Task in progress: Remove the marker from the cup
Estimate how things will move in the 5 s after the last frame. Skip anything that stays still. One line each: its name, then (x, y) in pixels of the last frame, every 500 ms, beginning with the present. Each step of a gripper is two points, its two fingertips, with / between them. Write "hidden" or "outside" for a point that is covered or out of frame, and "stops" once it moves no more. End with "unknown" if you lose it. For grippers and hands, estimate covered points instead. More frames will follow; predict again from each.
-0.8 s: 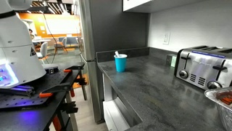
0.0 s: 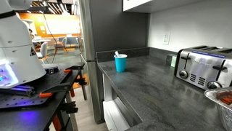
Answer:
white marker: (120, 61) (120, 61) (120, 61) (120, 61) (120, 61) (120, 61) (120, 61) (120, 60) (122, 57) (126, 51) (125, 41)
blue cup: (121, 63) (121, 63) (121, 63) (121, 63) (121, 63) (121, 63) (121, 63) (121, 63) (122, 63) (125, 63) (127, 63)
gripper: outside outside/(107, 4) (113, 24)/(116, 25) (117, 42)/(122, 40) (118, 50)/(121, 49) (119, 56)/(122, 54) (119, 59)/(122, 58) (120, 59)/(122, 58) (122, 57)/(123, 56) (126, 50)/(127, 49) (124, 38)/(125, 37)

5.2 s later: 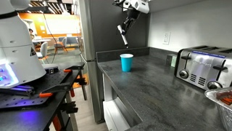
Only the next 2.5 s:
white marker: (123, 36) (131, 48) (135, 64) (136, 76) (132, 82) (133, 87)
gripper: (123, 35)/(125, 34) (131, 44)/(132, 44) (134, 62)/(135, 62) (134, 72)/(135, 72) (130, 78)/(132, 78) (134, 76)/(139, 77)

